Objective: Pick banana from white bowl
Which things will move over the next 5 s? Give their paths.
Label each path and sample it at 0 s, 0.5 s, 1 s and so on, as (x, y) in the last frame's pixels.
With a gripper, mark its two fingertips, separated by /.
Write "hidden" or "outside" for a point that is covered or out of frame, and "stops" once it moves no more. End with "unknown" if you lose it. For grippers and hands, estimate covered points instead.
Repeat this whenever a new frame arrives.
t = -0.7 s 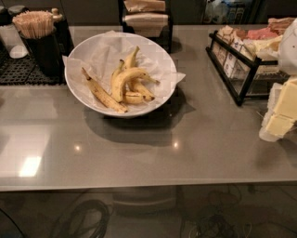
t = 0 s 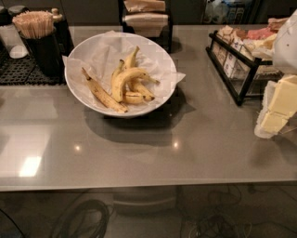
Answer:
robot gripper: (261, 135)/(276, 63) (227, 120)/(218, 50) (215, 114)/(199, 46) (206, 109)/(190, 44) (192, 101)/(172, 38) (185, 97)/(165, 36) (187, 101)/(168, 41) (176, 94)/(157, 38) (166, 85)/(147, 38) (157, 77)/(142, 44) (148, 68)/(142, 57)

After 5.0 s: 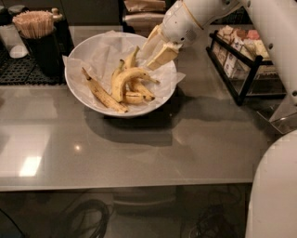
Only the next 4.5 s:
curved yellow banana: (131, 80) (131, 80) (131, 80) (131, 80) (131, 80) (131, 81) (133, 81) (141, 73) (157, 72) (169, 73)
white bowl: (121, 75) (121, 75) (121, 75) (121, 75) (121, 75) (121, 75) (121, 75) (121, 75) (125, 76) (128, 77)
robot gripper: (148, 68)/(142, 57) (139, 75)/(130, 59) (130, 83)/(119, 61) (128, 84)/(117, 63) (129, 88)/(118, 68) (128, 88)/(119, 72) (132, 86)/(126, 72) (140, 77)/(135, 65) (156, 76)/(152, 63) (169, 78)/(165, 64)

